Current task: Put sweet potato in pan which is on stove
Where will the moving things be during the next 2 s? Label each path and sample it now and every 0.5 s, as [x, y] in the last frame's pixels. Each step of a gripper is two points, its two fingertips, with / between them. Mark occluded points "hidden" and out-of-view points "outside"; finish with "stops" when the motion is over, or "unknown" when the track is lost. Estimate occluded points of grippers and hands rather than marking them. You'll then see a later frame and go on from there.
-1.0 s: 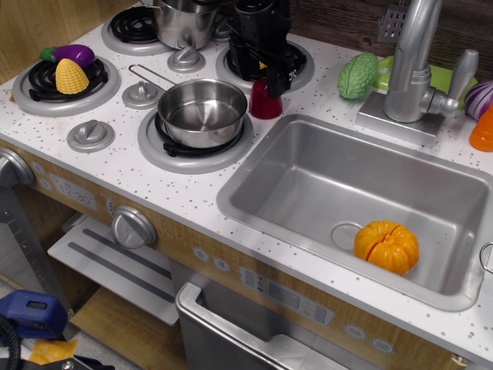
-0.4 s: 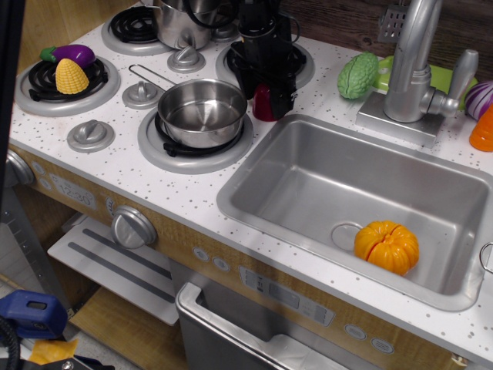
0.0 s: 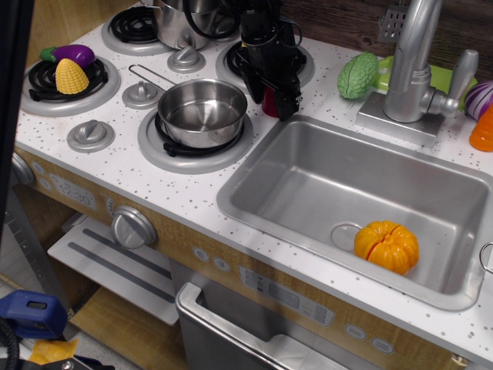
dark red toy sweet potato: [274, 99] [268, 92] [262, 69] [235, 63] [194, 85]
black robot gripper: [258, 102]/[284, 119] [252, 95]/[278, 112] [243, 70]/[272, 90] [216, 62]/[246, 85] [176, 84]/[205, 106]

